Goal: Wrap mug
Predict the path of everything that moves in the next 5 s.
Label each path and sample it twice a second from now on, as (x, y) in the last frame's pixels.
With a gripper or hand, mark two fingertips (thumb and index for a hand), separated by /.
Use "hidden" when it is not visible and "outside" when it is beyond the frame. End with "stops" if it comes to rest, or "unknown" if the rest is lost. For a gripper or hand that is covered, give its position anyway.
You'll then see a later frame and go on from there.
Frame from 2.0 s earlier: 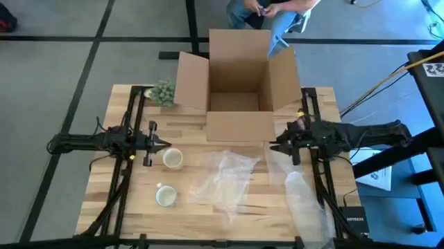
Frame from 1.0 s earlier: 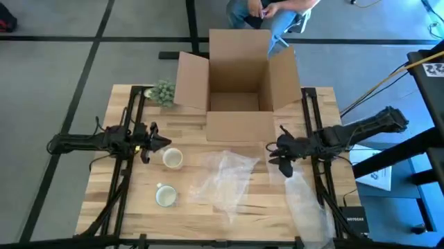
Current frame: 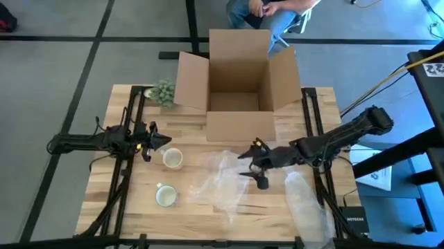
long bubble wrap sheet: (300, 188) (300, 188) (300, 188) (296, 189) (285, 190) (275, 192) (266, 192) (267, 192) (267, 190) stops
right gripper: (237, 158)/(239, 174) (269, 160)/(268, 177) (283, 162)/(280, 177) (280, 163)/(279, 170) (273, 158)/(273, 161) (256, 163)/(256, 165) (255, 152)/(255, 155) (270, 151)/(269, 166) (282, 158)/(276, 177) (279, 162)/(273, 177) (274, 164)/(271, 174)

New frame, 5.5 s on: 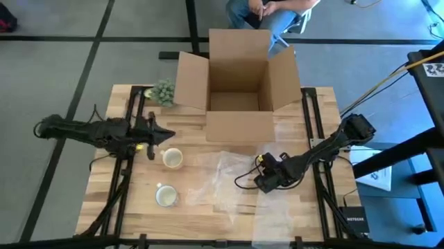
long bubble wrap sheet: (271, 190) (267, 190) (263, 190) (261, 190) (260, 190) (267, 188) (271, 188) (271, 189) (271, 190) (270, 190) (267, 189)
small bubble wrap sheet: (223, 182) (223, 182) (221, 182) (220, 181) (218, 181) (217, 181) (216, 180) (213, 179) (212, 178) stops
left gripper: (176, 132)/(176, 133) (208, 161)/(208, 163) (233, 176)/(233, 177) (248, 170)/(248, 172) (245, 164)/(245, 166) (243, 164)/(243, 166) (244, 166)/(244, 168) (247, 174)/(247, 177) (250, 187)/(250, 189) (248, 181)/(248, 183) (237, 169)/(237, 173)
right gripper: (270, 167)/(268, 171) (266, 167)/(264, 171) (261, 168)/(260, 171) (258, 169)/(257, 172) (260, 171)/(259, 175) (282, 178)/(280, 182) (288, 182)/(285, 186) (286, 185)/(282, 193) (289, 191)/(280, 207) (285, 198)/(278, 212) (284, 205)/(281, 210)
hand on the left: (264, 8)/(261, 19) (264, 8)/(262, 17) (263, 7)/(261, 14) (266, 5)/(262, 12) stops

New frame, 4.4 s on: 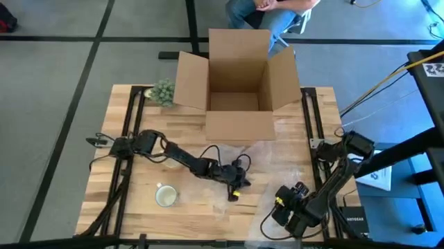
small bubble wrap sheet: (212, 178) (210, 177) (209, 175) (208, 173) (208, 171) (207, 169) stops
left gripper: (251, 183)/(251, 185) (237, 172)/(237, 174) (238, 161)/(241, 173) (240, 150)/(245, 172) (243, 145)/(248, 163) (243, 145)/(248, 162) (241, 143)/(246, 160) (245, 150)/(248, 158) (232, 160)/(233, 166) (206, 164)/(206, 171) (183, 171)/(181, 185)
right gripper: (284, 196)/(276, 212) (286, 205)/(283, 210) (277, 206)/(275, 209) (268, 206)/(267, 209) (262, 210)/(261, 212) (259, 214)/(258, 216) (261, 212)/(258, 219) stops

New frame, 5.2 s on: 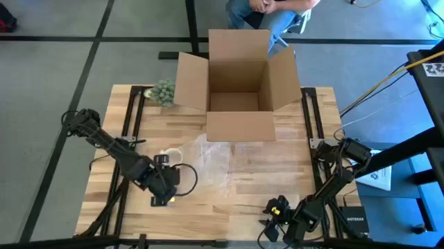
red-and-white patterned mug: (166, 196) (166, 196) (166, 196) (175, 197) (211, 200) (243, 187) (254, 180) stops
left gripper: (173, 174)/(171, 192) (171, 179)/(168, 196) (171, 187)/(169, 194) (178, 190)/(177, 194) (210, 190)/(208, 195) (244, 177)/(242, 183) (255, 171)/(253, 176) (255, 171)/(254, 176) (259, 167)/(257, 177) (264, 164)/(264, 173) (252, 171)/(250, 181)
right gripper: (263, 211)/(259, 221) (263, 211)/(259, 221) (262, 211)/(257, 220) (261, 212)/(256, 223) (263, 210)/(260, 223) (264, 205)/(261, 218) (264, 204)/(261, 218) (264, 204)/(261, 218) (264, 204)/(261, 218) (264, 204)/(261, 218) (257, 203)/(254, 216)

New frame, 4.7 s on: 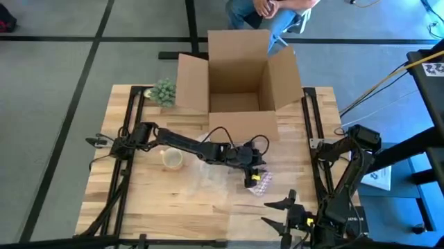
red-and-white patterned mug: (259, 181) (253, 182) (252, 182) (251, 182) (251, 181) hidden hidden (262, 196) (264, 191) stops
left gripper: (266, 163)/(266, 171) (243, 176)/(240, 188) (228, 180)/(223, 197) (215, 182)/(208, 206) (202, 183)/(194, 214) (202, 183)/(194, 213) (203, 180)/(196, 211) (204, 178)/(198, 209) (205, 177)/(198, 208) stops
right gripper: (264, 204)/(261, 218) (253, 202)/(250, 216) (250, 198)/(246, 210) (250, 193)/(244, 203) (250, 187)/(242, 196) (253, 186)/(248, 192) (260, 190)/(257, 194) (269, 194)/(266, 199) (272, 190)/(269, 194) (273, 190)/(269, 196) (274, 191)/(268, 199)

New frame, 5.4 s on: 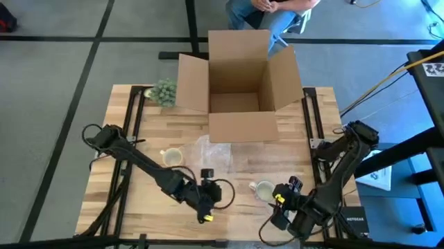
left gripper: (219, 187)/(215, 209) (234, 186)/(230, 205) (239, 176)/(236, 193) (244, 165)/(243, 180) (245, 152)/(244, 167) (244, 146)/(243, 158) (243, 149)/(242, 159) (242, 153)/(241, 159) stops
right gripper: (275, 192)/(268, 204) (273, 196)/(266, 208) (271, 196)/(264, 210) (269, 194)/(262, 212) (268, 192)/(260, 207) (269, 192)/(262, 207) (269, 192)/(261, 207) (268, 192)/(260, 206) (267, 193)/(260, 206) stops

